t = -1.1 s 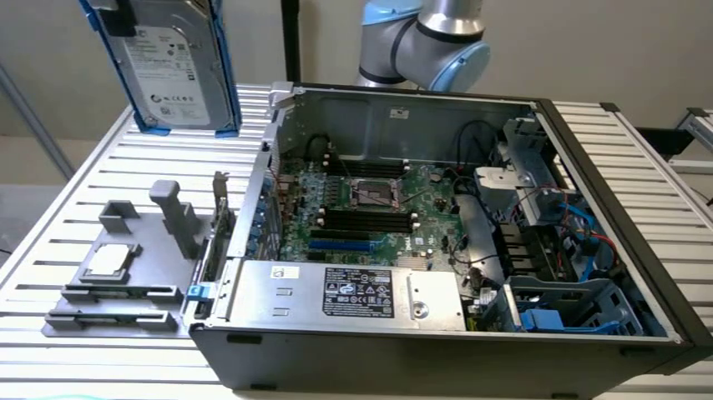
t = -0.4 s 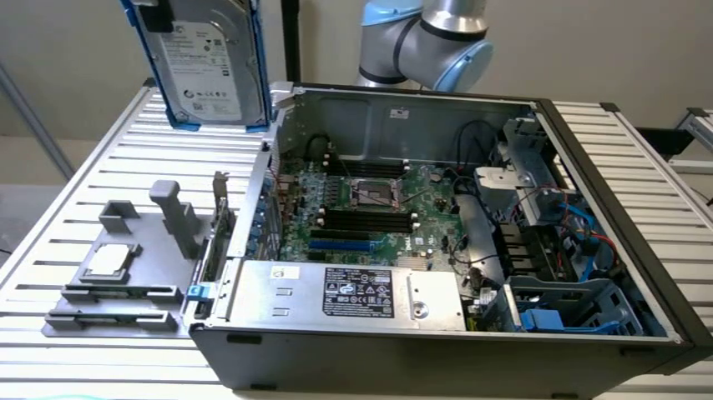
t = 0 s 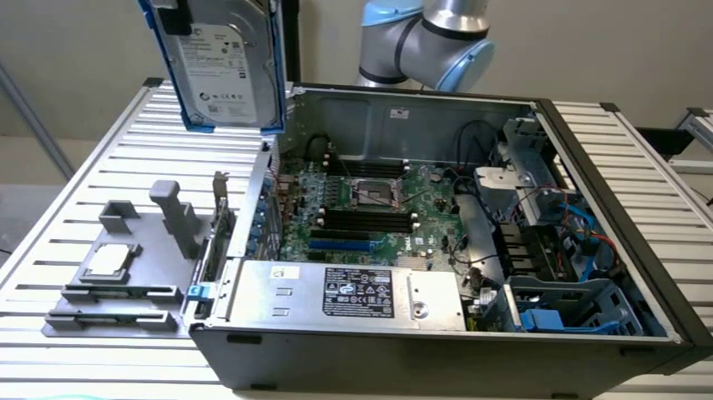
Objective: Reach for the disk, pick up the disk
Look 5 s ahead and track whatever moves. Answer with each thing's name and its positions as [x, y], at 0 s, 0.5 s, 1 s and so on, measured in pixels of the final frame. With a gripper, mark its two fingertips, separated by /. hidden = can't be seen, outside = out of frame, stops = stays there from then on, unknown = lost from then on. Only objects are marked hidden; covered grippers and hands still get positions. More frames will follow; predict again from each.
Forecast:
hard disk in blue caddy: [215, 47] [234, 52] [254, 59] [274, 68] [302, 78] [325, 86] [351, 93] [378, 101] [408, 107] [438, 114] [467, 122]
gripper: [177, 33]/[183, 26] [196, 38]/[201, 30] [216, 43]/[221, 35] [237, 49]/[242, 40] [265, 57]/[267, 48] [289, 63]/[290, 54] [316, 70]/[317, 61] [345, 77]/[345, 67] [376, 85]/[374, 75] [407, 93]/[403, 82] [437, 101]/[432, 90]

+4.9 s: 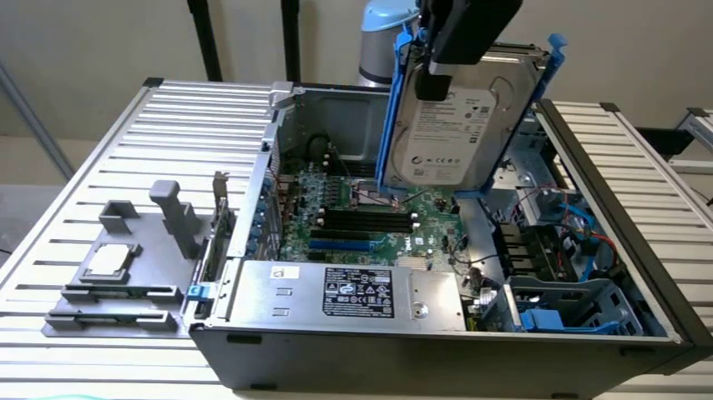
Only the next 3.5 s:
hard disk in blue caddy: [461, 120] [489, 130] [516, 139] [544, 149] [571, 161] [597, 173] [624, 185] [651, 197]
gripper: [431, 99]/[427, 88] [461, 109]/[455, 97] [492, 120]/[484, 107] [522, 130]/[512, 117] [555, 142]/[544, 129] [589, 155]/[576, 141] [623, 168]/[608, 153] [657, 180]/[640, 165]

